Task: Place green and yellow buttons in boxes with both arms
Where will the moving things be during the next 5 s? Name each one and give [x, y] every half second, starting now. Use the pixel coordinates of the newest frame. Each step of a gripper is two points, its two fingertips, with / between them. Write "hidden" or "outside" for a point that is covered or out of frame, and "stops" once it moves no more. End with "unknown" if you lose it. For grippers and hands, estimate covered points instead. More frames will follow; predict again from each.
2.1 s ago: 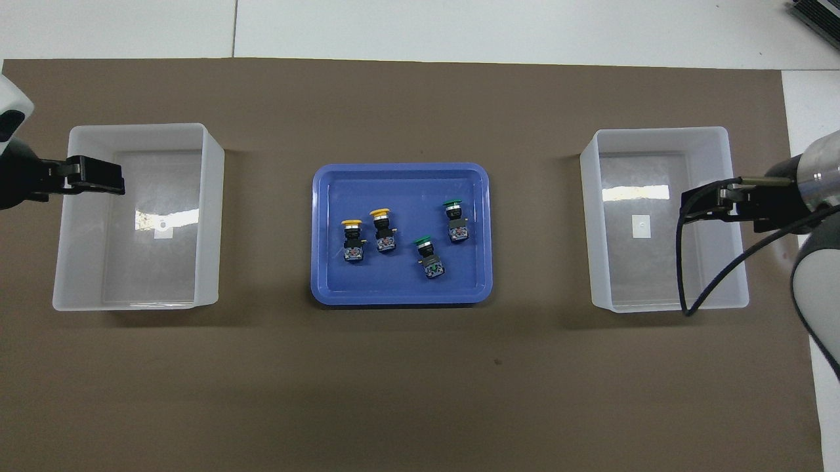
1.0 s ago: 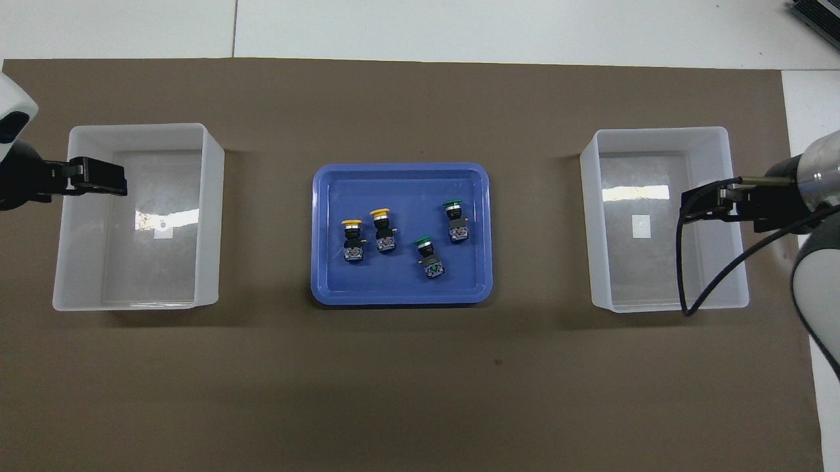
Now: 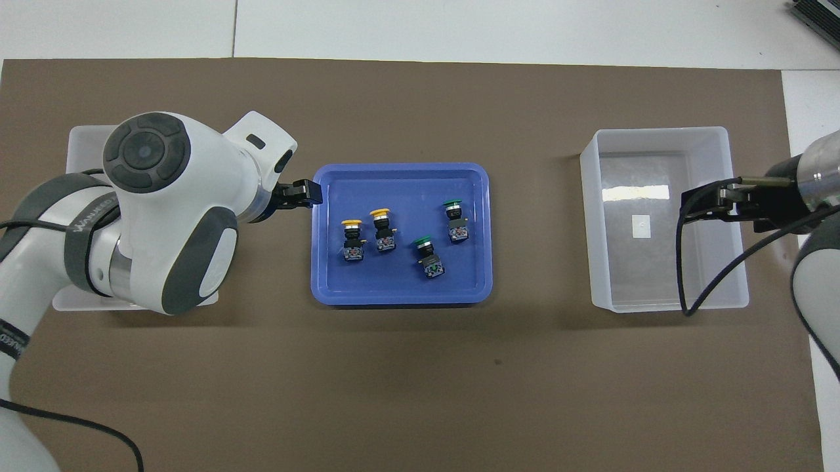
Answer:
yellow push button: [353, 240] [353, 240] [353, 240] [353, 240] [353, 240] [353, 240] [344, 227] [314, 203] [270, 180] [148, 181] [170, 216]
robot's left gripper: [304, 199]/[249, 207] [349, 228]/[298, 233] [358, 234]/[310, 240] [370, 236]/[330, 241] [367, 230]/[334, 235] [361, 231]/[342, 234] [356, 226]/[340, 228] [305, 180]/[287, 184] [171, 159]/[152, 162] [160, 191]/[143, 194] [179, 213]/[163, 215]
robot's right gripper: [755, 224]/[685, 216] [755, 224]/[685, 216] [755, 224]/[685, 216] [755, 224]/[685, 216] [755, 224]/[685, 216] [755, 224]/[685, 216] [755, 224]/[685, 216] [756, 228]/[687, 220] [704, 199]/[635, 198] [599, 176]/[541, 181] [509, 184]/[459, 190]

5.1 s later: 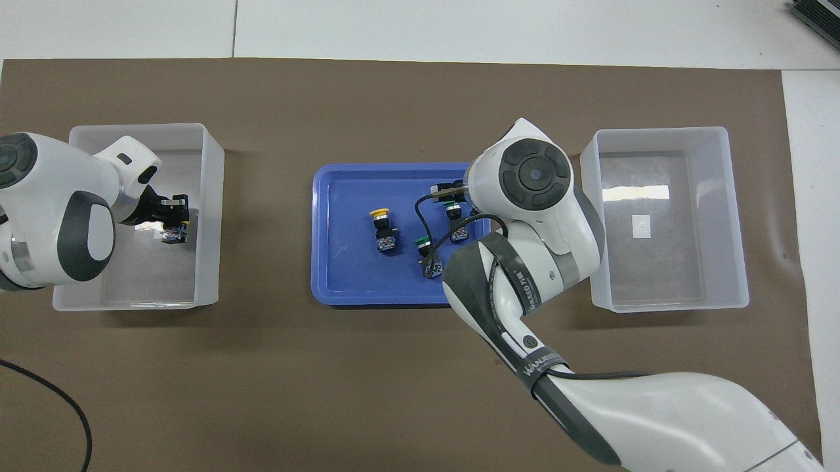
green push button: [455, 220] [455, 220] hidden hidden [523, 180] [596, 166] [652, 165] [645, 174] [640, 177] [640, 177] hidden
robot's left gripper: [180, 213]/[164, 216] [186, 204]/[147, 208] [162, 174]/[119, 175] [259, 181]/[220, 186] [335, 196]/[300, 203] [385, 215]/[352, 223] [394, 218]/[362, 226] [394, 228]/[363, 235] [394, 237]/[373, 241] [391, 232]/[372, 236] [355, 184]/[334, 191]
robot's right gripper: [501, 186]/[452, 192] [474, 205]/[428, 210] [472, 216]/[434, 221] [463, 213]/[444, 214] [553, 174]/[531, 174] [657, 162]/[634, 163] [666, 164]/[646, 163] [667, 171]/[637, 169] [685, 165]/[636, 162] [659, 167]/[605, 167] [593, 179]/[539, 177]

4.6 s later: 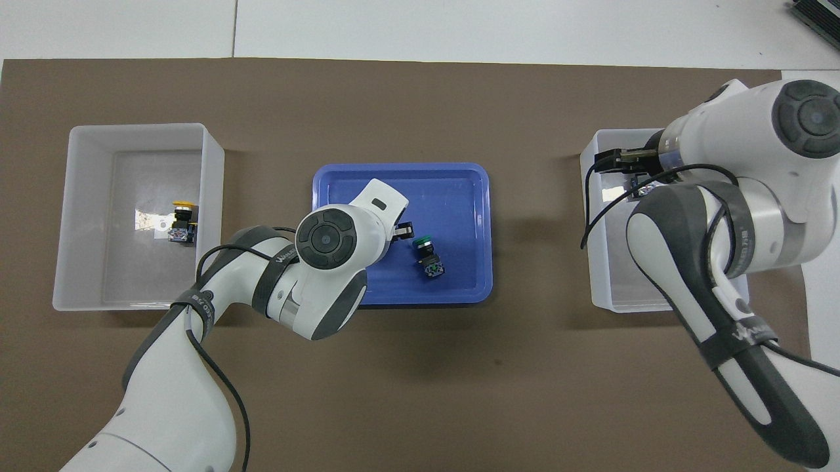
yellow push button: hidden hidden [156, 126] [132, 138] [127, 170] [138, 196] [142, 202] stops
green push button: [429, 257] [429, 257] [429, 257] [429, 257] hidden [493, 226] [545, 212] [660, 186] stops
robot's left gripper: [390, 225]/[370, 229] [330, 169]/[309, 177] [192, 137]/[168, 143] [133, 172]/[110, 175] [142, 204]/[121, 207] [145, 198]/[109, 201] [120, 178]/[78, 178] [94, 197]/[42, 194] [97, 217]/[37, 212] [106, 219]/[33, 213] [99, 212]/[22, 204]
robot's right gripper: [639, 169]/[585, 169] [567, 185]/[513, 183] [491, 202]/[442, 204] [449, 230]/[403, 235] [439, 245]/[410, 249] [463, 226]/[446, 227] [583, 192]/[564, 191] [663, 175]/[646, 174] [670, 172]/[653, 170] [668, 175]/[647, 172] [691, 171]/[644, 164]

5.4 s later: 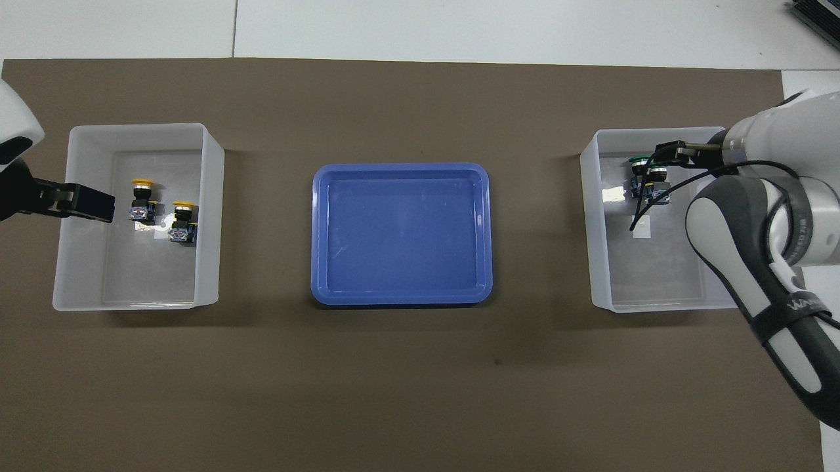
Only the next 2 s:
robot's right gripper: [716, 165]/[661, 158] [746, 188]/[682, 182] [769, 201]/[701, 194] [760, 207]/[693, 200] [764, 212]/[696, 206]

